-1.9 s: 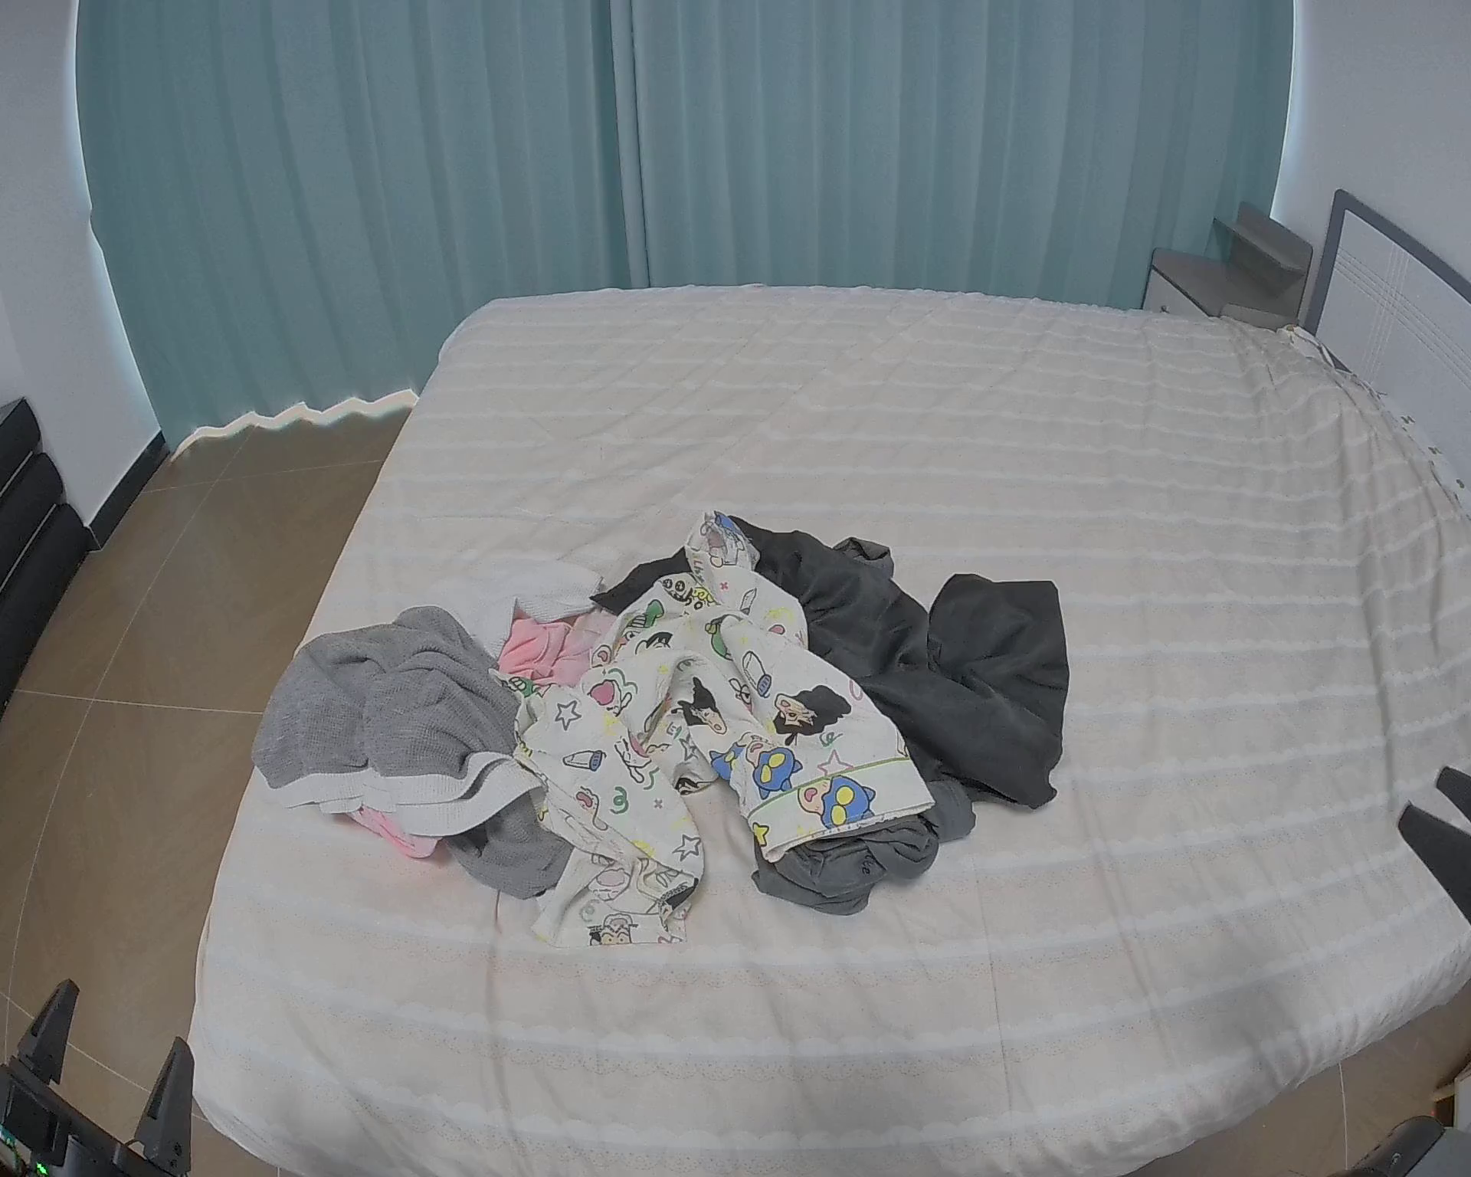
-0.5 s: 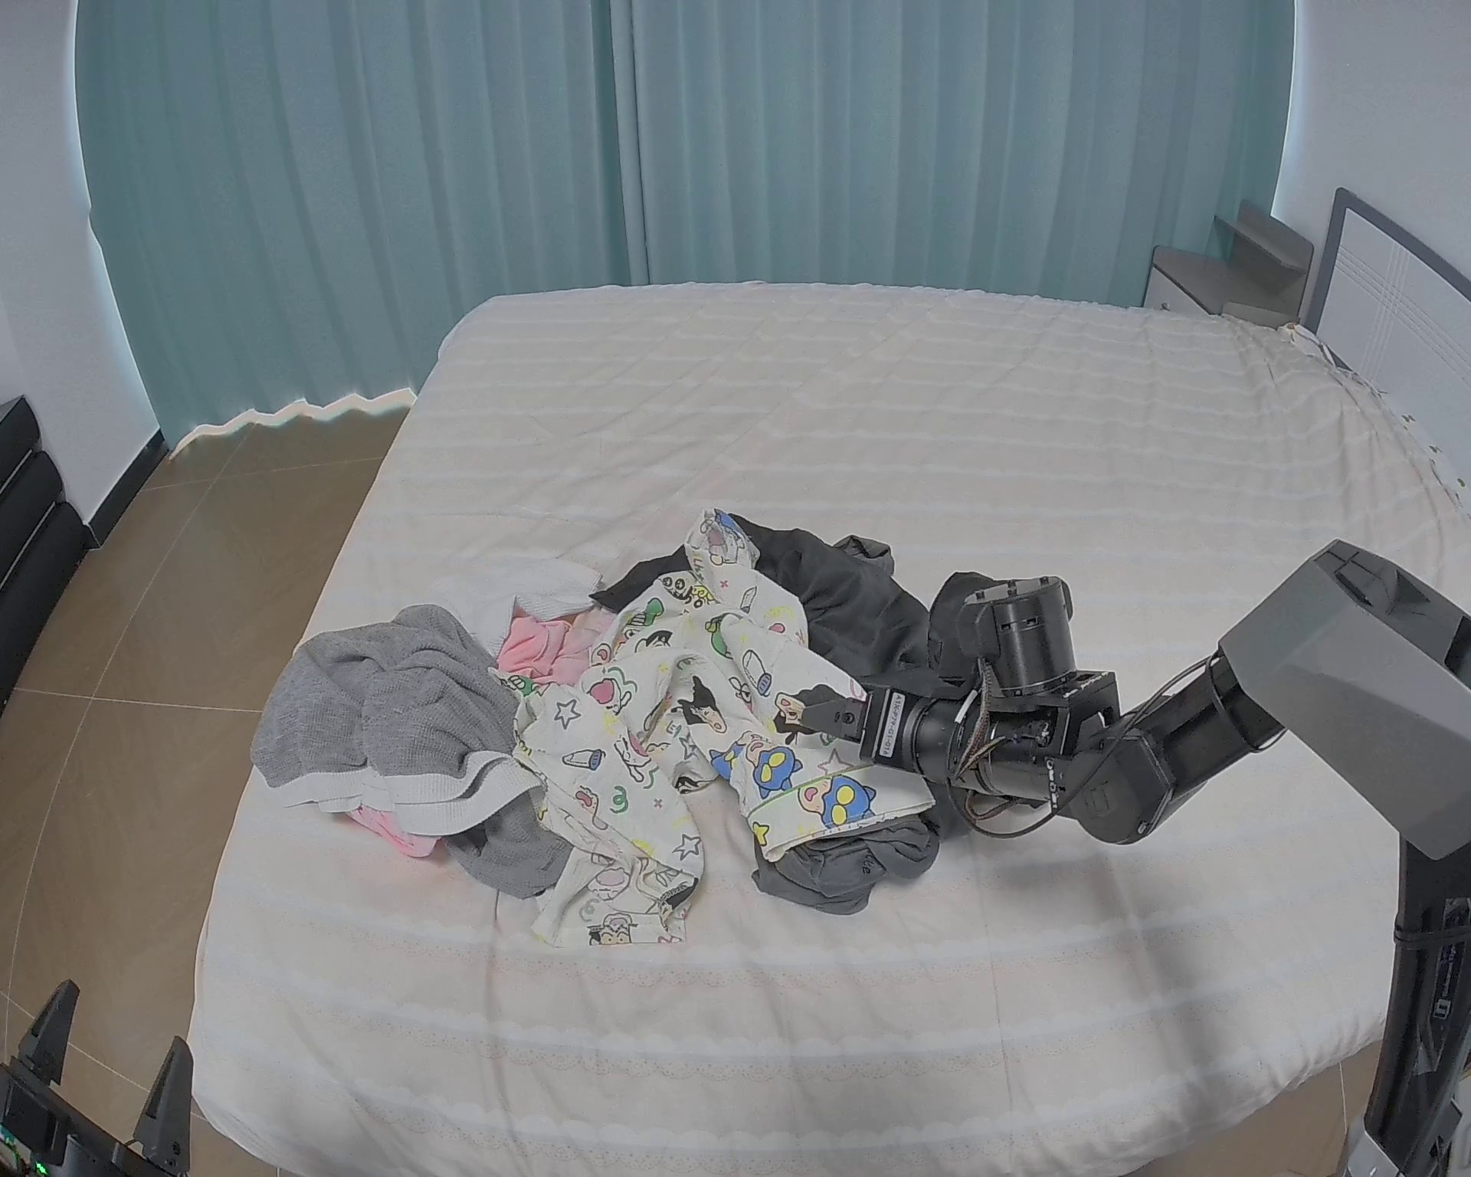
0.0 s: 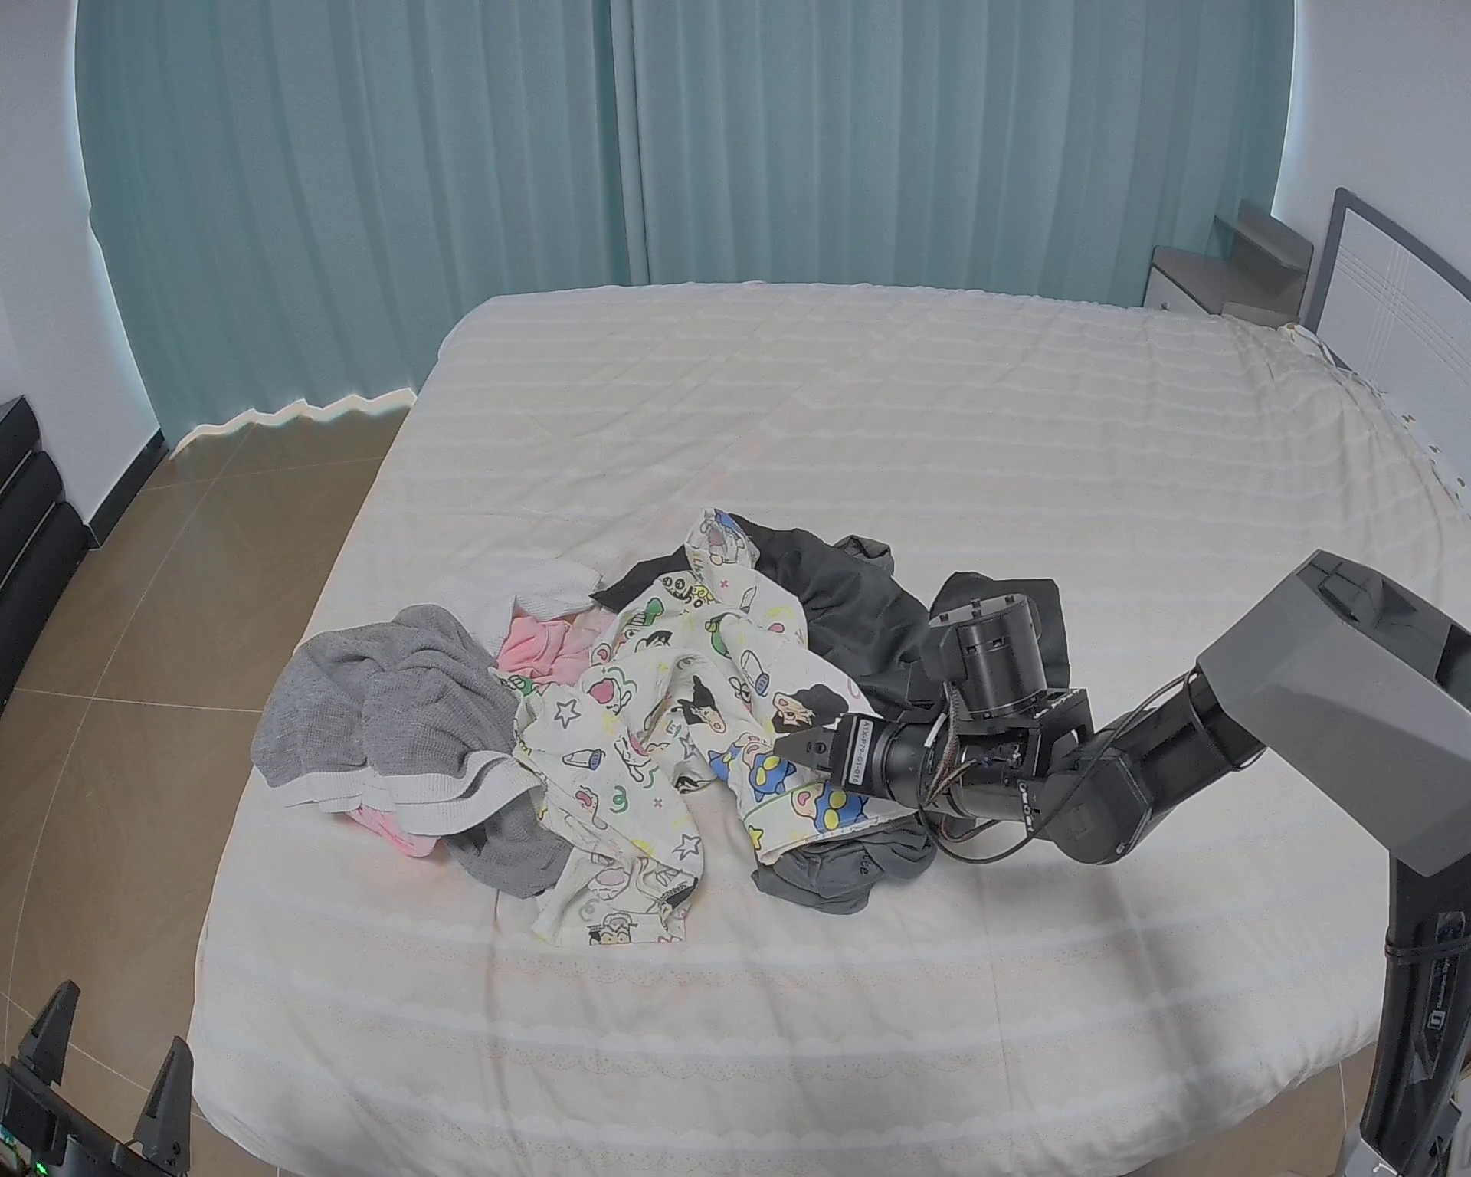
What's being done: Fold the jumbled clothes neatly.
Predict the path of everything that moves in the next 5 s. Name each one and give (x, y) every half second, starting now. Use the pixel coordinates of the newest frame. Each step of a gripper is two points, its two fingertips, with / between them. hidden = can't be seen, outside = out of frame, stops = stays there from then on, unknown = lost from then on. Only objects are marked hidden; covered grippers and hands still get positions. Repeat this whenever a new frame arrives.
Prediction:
white cartoon-print pajama shirt: (699, 738) (701, 736) (721, 734) (718, 753) (710, 766) (710, 766) (710, 766) (708, 762) (722, 749) (765, 706) (809, 630)
slate gray garment: (843, 812) (846, 809) (851, 809) (849, 830) (846, 844) stops
robot's left gripper: (73, 993)/(175, 1048) (73, 992)/(175, 1047) (72, 992)/(175, 1048) (72, 992)/(175, 1048) (72, 992)/(175, 1048) (72, 992)/(175, 1048) (72, 992)/(175, 1048) (72, 992)/(175, 1048) (72, 992)/(175, 1048) (81, 993)/(189, 1060) (22, 897)/(99, 1014)
robot's right gripper: (778, 734)/(867, 755) (841, 735)/(851, 737) (876, 716)/(887, 719) (847, 805)/(952, 822) (773, 869)/(885, 878) (743, 817)/(853, 822) (716, 815)/(826, 813) (738, 822)/(743, 821) (775, 732)/(780, 732) (880, 537)/(884, 540) (915, 363)/(919, 367)

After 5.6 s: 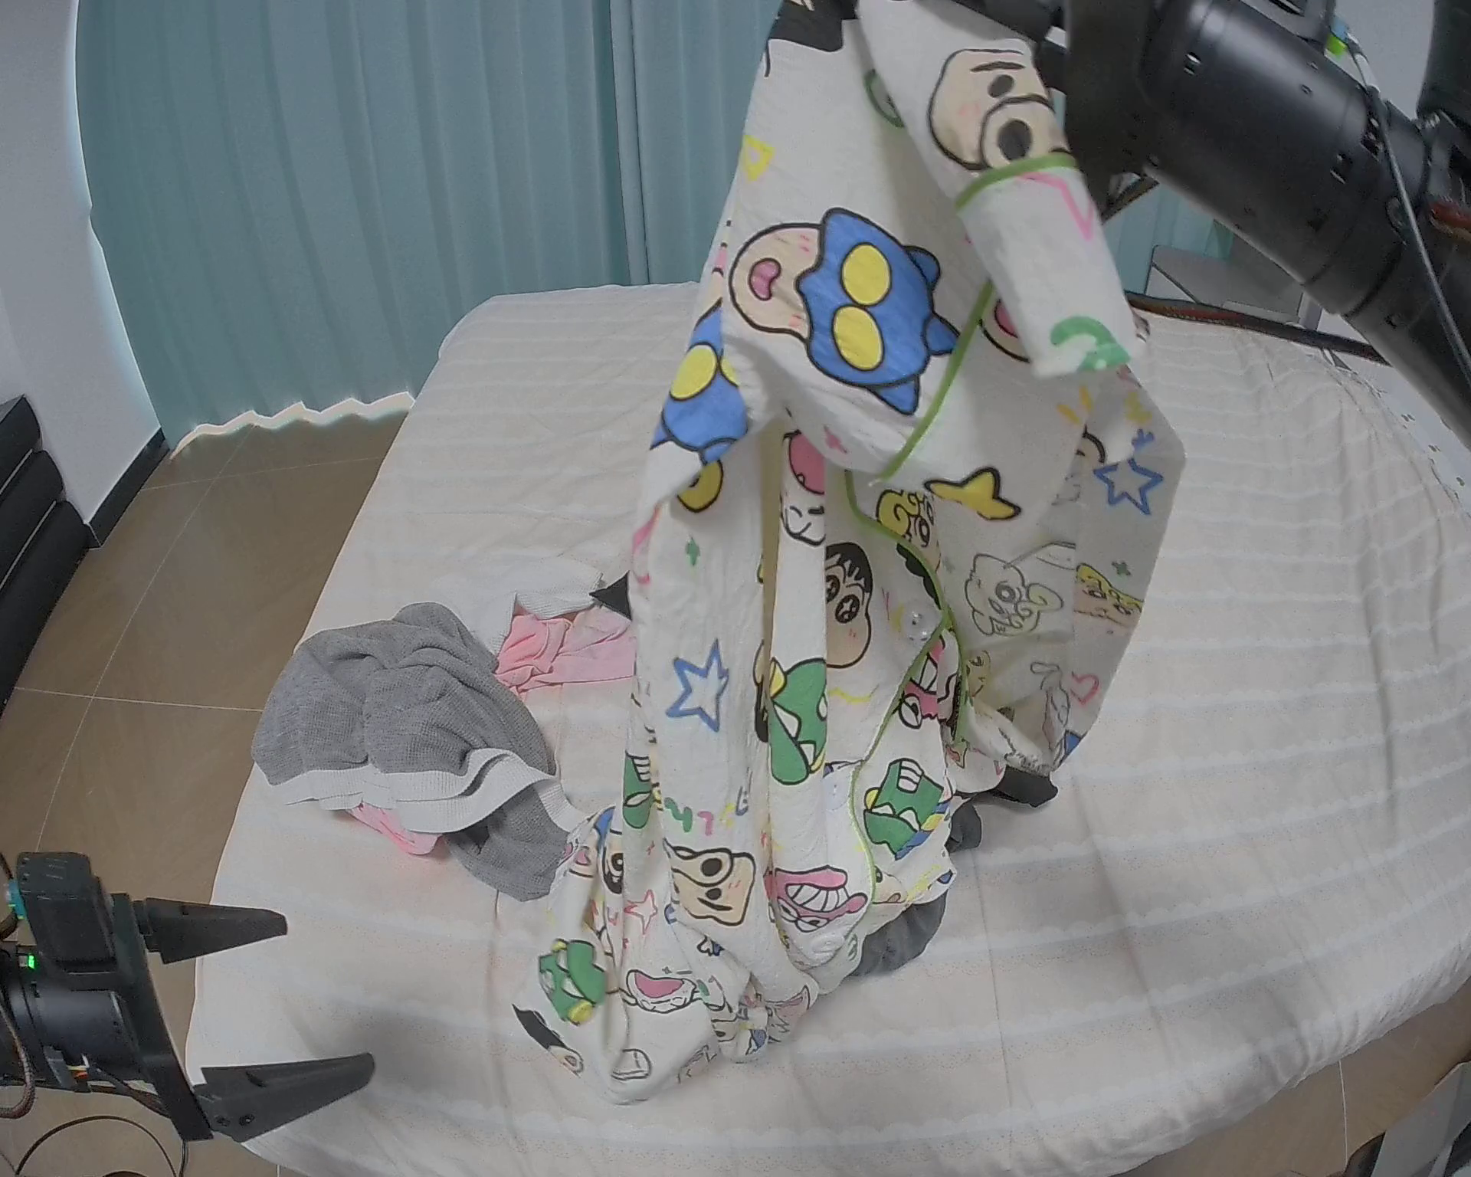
white cartoon-print pajama shirt: (862, 540) (803, 497) (811, 475) (898, 482) (904, 478) (911, 474) (921, 477) (935, 491) (948, 497) (961, 501) (967, 544)
robot's left gripper: (272, 927)/(352, 1065) (347, 944)/(424, 1077) (399, 934)/(478, 1047) (503, 1014)/(578, 1111) (567, 1032)/(644, 1001) (554, 930)/(646, 963) (612, 807)/(710, 906) (686, 896)/(778, 1013) (724, 875)/(825, 990) (792, 944)/(856, 1020) (772, 1004)/(777, 1009)

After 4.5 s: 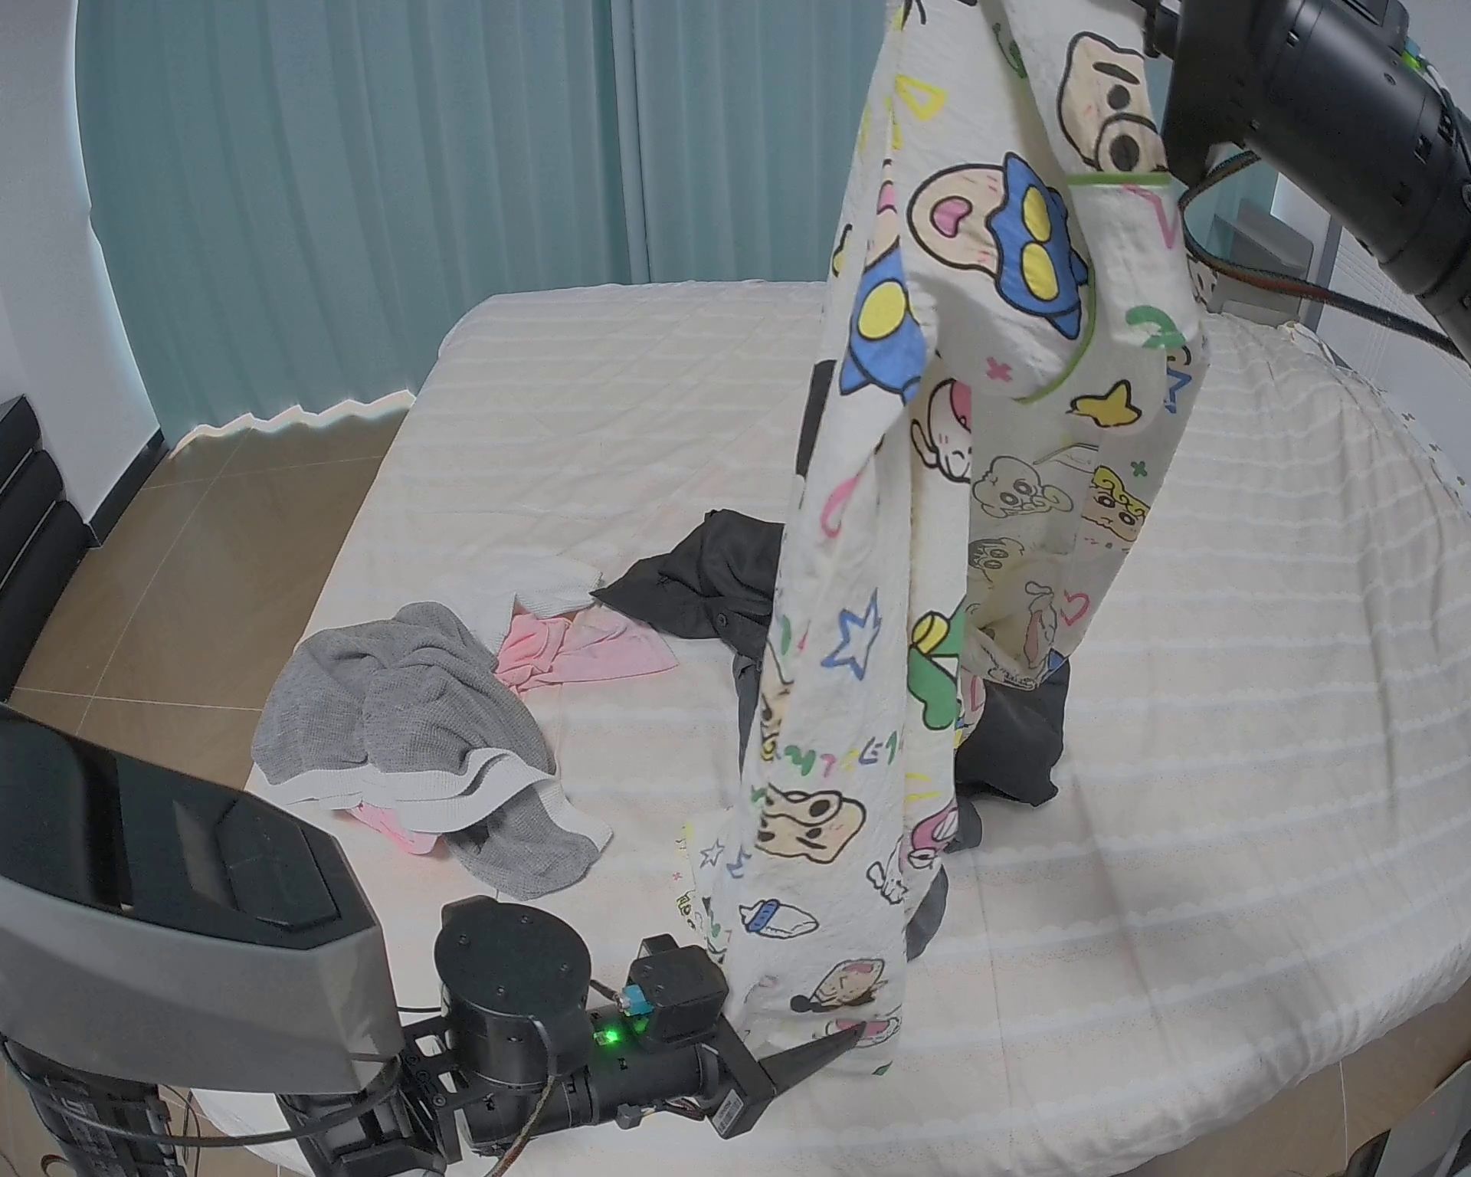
white cartoon-print pajama shirt: (961, 501) (967, 544) (939, 621) (856, 598) (747, 422) (479, 571) (409, 628) (456, 549) (506, 502) (601, 513) (610, 491)
robot's left gripper: (792, 944)/(856, 1020) (772, 1004)/(777, 1009) (624, 880)/(629, 885) (356, 577)/(361, 578) (129, 164)/(133, 160) (123, 302)/(128, 299) (187, 127)/(193, 123) outside outside outside outside
robot's right gripper: outside outside (1116, 63)/(1118, 70) (1253, 235)/(1254, 240) (1374, 159)/(1374, 164) (1334, 348)/(1334, 354) (1122, 711)/(1123, 713) (878, 879)/(950, 862) (640, 902)/(744, 878) (529, 974)/(633, 949) (539, 866)/(657, 863)

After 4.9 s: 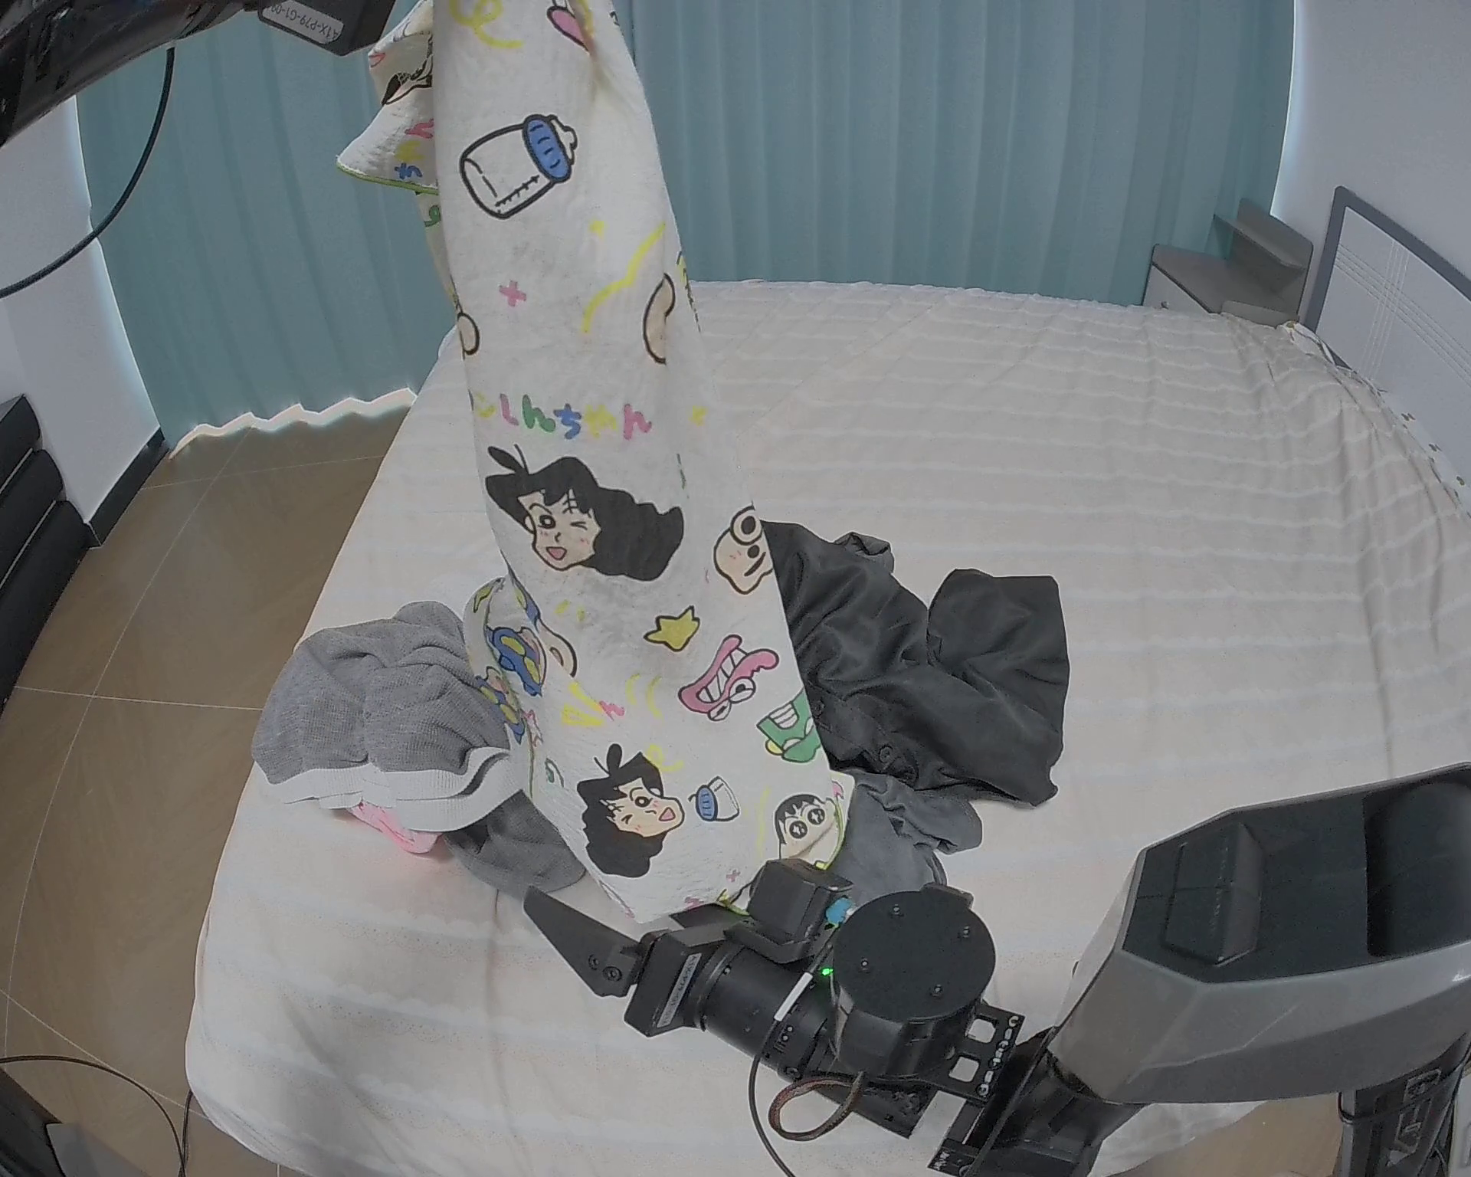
white cartoon-print pajama shirt: (614, 494) (593, 478) (628, 492) (638, 494) (744, 476) (798, 539) (781, 623) (767, 667) (775, 655) (801, 650) (820, 642)
slate gray garment: (841, 853) (841, 853) (841, 853) (841, 853) (841, 853) (841, 853) (832, 803) hidden (807, 761) hidden (567, 761)
robot's left gripper: outside outside outside (412, 27)/(418, 20) (331, 70)/(337, 64) (312, 326)/(318, 322) (230, 486)/(235, 482) (221, 482)/(226, 477) (261, 497)/(266, 493) (278, 494)/(283, 490) (300, 503)/(304, 498)
robot's right gripper: (532, 883)/(647, 879) (582, 756)/(695, 772) (659, 736)/(676, 740) (825, 597)/(829, 600) (1119, 449)/(1118, 454) (1218, 399)/(1215, 407) (1189, 492)/(1187, 500) (1182, 527)/(1181, 534) (1207, 523)/(1206, 530) (1239, 500)/(1238, 507) (1276, 486)/(1274, 494)

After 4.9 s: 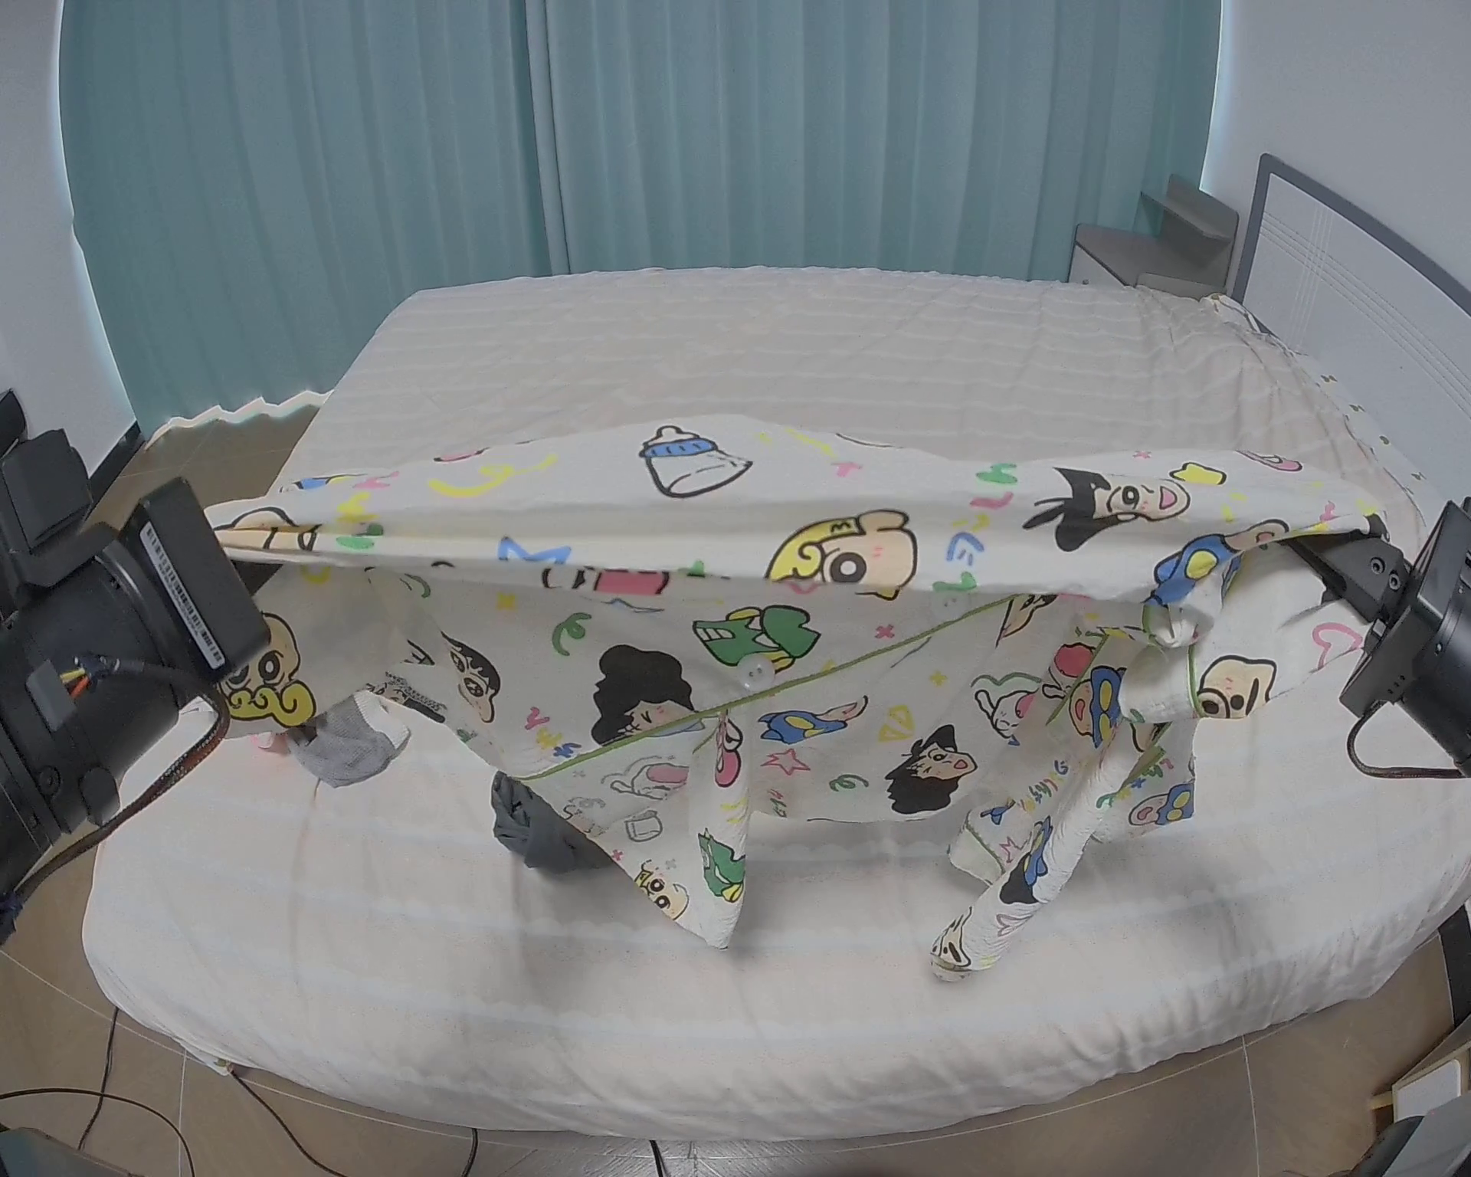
white cartoon-print pajama shirt: (816, 639) (836, 652) (852, 656) (863, 662) (872, 694) (880, 762) (886, 802) (888, 802) (888, 815) (886, 836) (892, 848)
slate gray garment: (586, 761) (489, 759) (401, 753) (321, 747) (273, 743) (270, 744) (270, 738) (274, 720) (276, 713) (276, 713) (270, 725)
robot's left gripper: (298, 501)/(302, 497) (323, 499)/(328, 494) (360, 510)/(365, 506) (367, 517)/(373, 513) (377, 556)/(383, 553) (373, 617)/(379, 614) (353, 674)/(358, 672) (352, 693)/(356, 691) (364, 749)/(370, 748) (445, 798)/(451, 797) (552, 673)/(557, 671)
robot's right gripper: (1269, 486)/(1267, 493) (1289, 518)/(1287, 525) (1300, 521)/(1299, 527) (1313, 524)/(1312, 531) (1306, 553)/(1305, 558) (1322, 646)/(1321, 651) (1380, 694)/(1378, 698) (1388, 693)/(1385, 696) (1353, 732)/(1351, 735) (1237, 792)/(1238, 795) (1182, 708)/(1184, 712)

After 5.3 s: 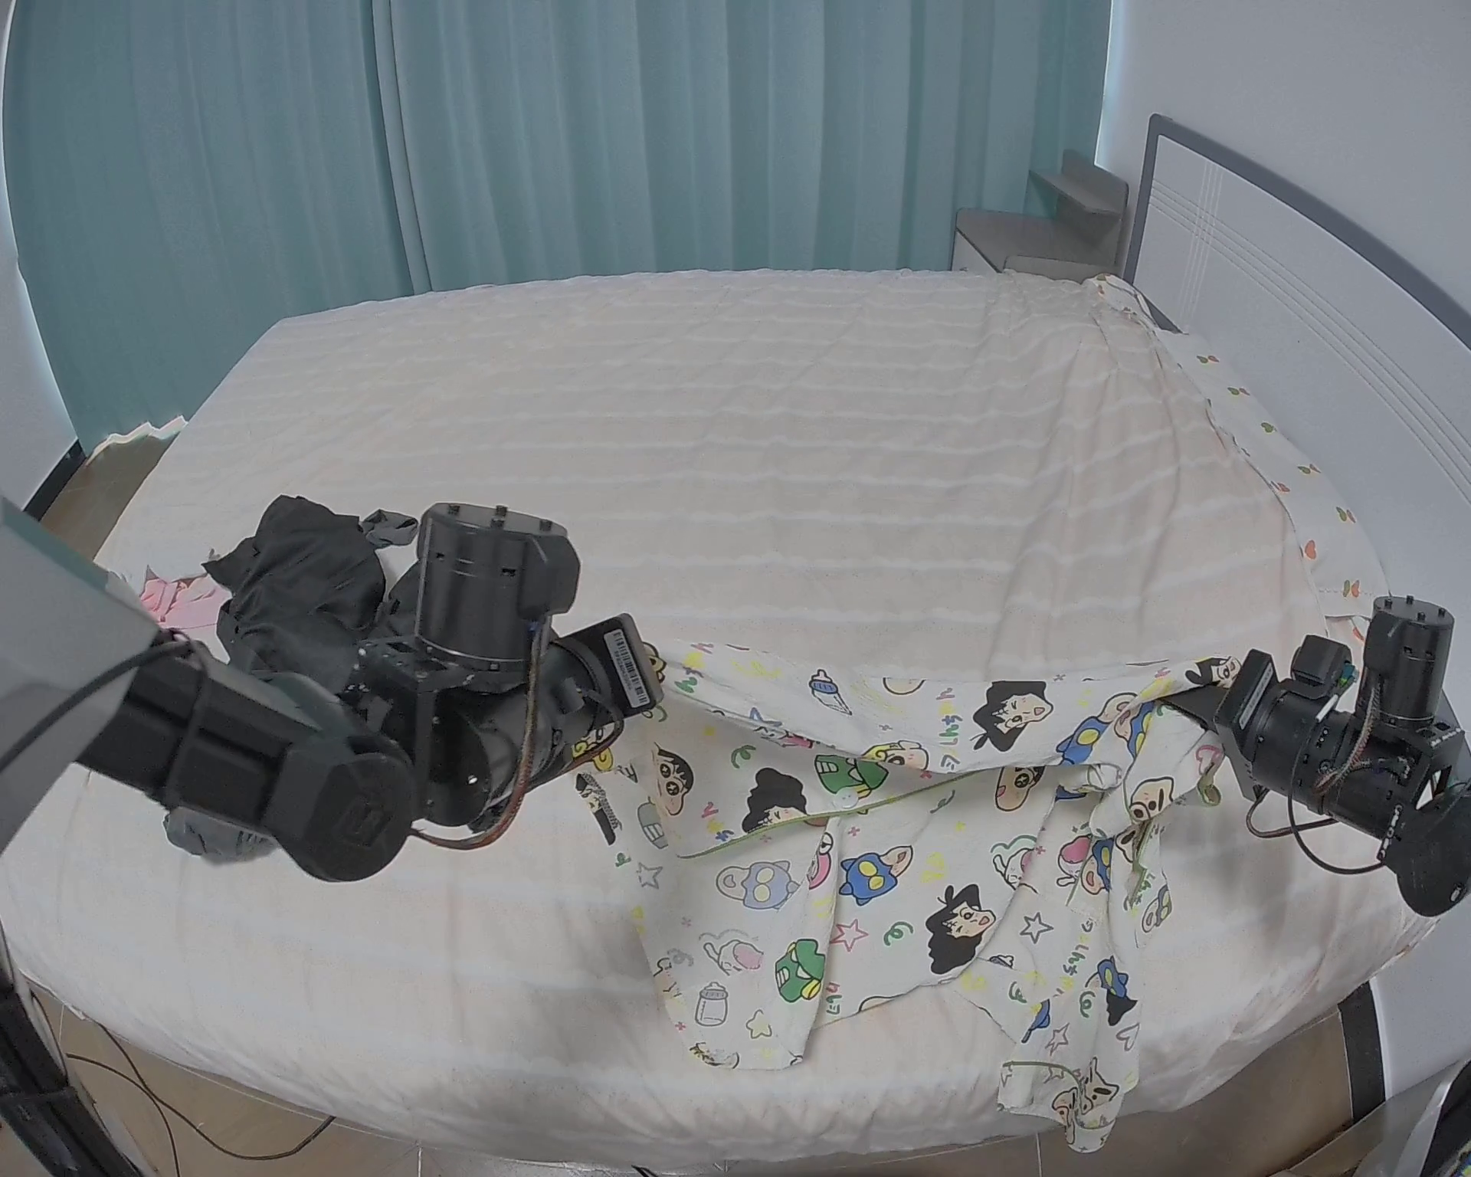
slate gray garment: (255, 759) (244, 804) (244, 807) (244, 807) (244, 807) hidden hidden hidden hidden hidden hidden
robot's left gripper: (600, 652)/(605, 650) (632, 662)/(636, 660) (598, 612)/(682, 540) (569, 636)/(646, 563) (678, 918)/(788, 843) (729, 970)/(842, 899) (756, 977)/(864, 908) (813, 938)/(843, 917) (751, 918)/(756, 915) (639, 846)/(643, 843) (635, 879)/(640, 876)
robot's right gripper: (1163, 678)/(1165, 682) (1130, 660)/(1135, 671) (1124, 581)/(1151, 662) (1137, 613)/(1163, 689) (1164, 687)/(1181, 776) (1201, 686)/(1205, 777) (1197, 693)/(1203, 782) (1194, 694)/(1200, 782) (1195, 693)/(1200, 782) (1193, 707)/(1203, 792) (1185, 724)/(1200, 805)

